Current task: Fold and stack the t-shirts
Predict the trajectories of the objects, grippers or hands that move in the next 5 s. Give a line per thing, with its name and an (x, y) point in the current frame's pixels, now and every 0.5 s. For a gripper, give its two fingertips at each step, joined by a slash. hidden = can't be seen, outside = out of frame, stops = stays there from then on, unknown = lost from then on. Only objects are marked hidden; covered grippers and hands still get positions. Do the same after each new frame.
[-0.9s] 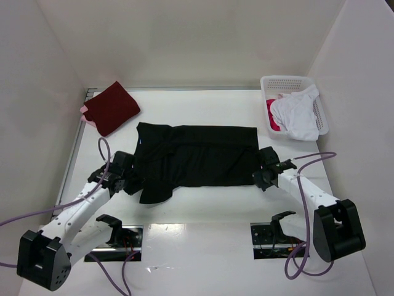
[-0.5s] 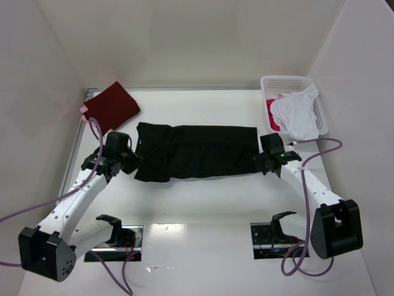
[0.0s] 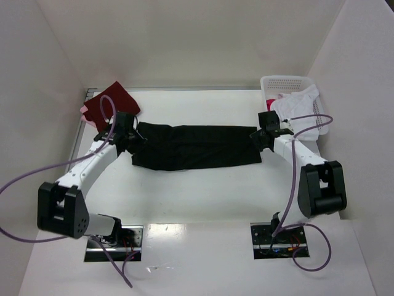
robot's left gripper: (145, 145)/(145, 145) (146, 131)/(146, 131) (144, 131)/(151, 123) (139, 125)/(152, 112) (149, 146)/(160, 136) (153, 144)/(162, 135) (154, 128)/(163, 118) (152, 119)/(162, 106) (139, 109)/(150, 95) (156, 143)/(165, 126) (157, 151)/(164, 133)
robot's right gripper: (253, 142)/(253, 142) (249, 137)/(249, 137) (246, 128)/(253, 140) (243, 122)/(250, 135) (245, 123)/(252, 136) (248, 121)/(255, 134) (249, 121)/(255, 134) (249, 122)/(256, 135) (232, 93)/(250, 92) (228, 142)/(240, 131) (225, 148)/(236, 135)

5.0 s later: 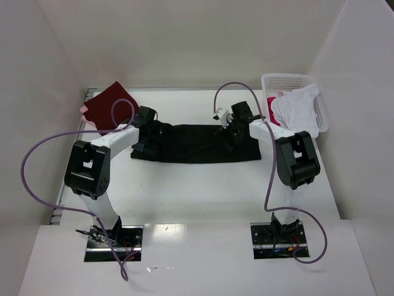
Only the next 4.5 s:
black t-shirt: (194, 143) (192, 142) (190, 140) (186, 139) (182, 138) (181, 138) (179, 138) (180, 144) (184, 158) (187, 166)
robot's left gripper: (158, 150)/(164, 132) (155, 147)/(162, 130) (151, 143)/(160, 128) (148, 138)/(160, 126) (142, 135)/(154, 122) (143, 135)/(155, 123) (141, 135)/(155, 123) (143, 130)/(157, 120) (168, 123)/(184, 117) (186, 117)/(202, 115)
robot's right gripper: (225, 148)/(236, 135) (225, 144)/(236, 132) (217, 150)/(227, 136) (193, 171)/(198, 153) (188, 158)/(195, 140) (206, 148)/(215, 133) (206, 150)/(214, 136) (193, 165)/(201, 150) (183, 189)/(191, 173) (179, 195)/(188, 179)

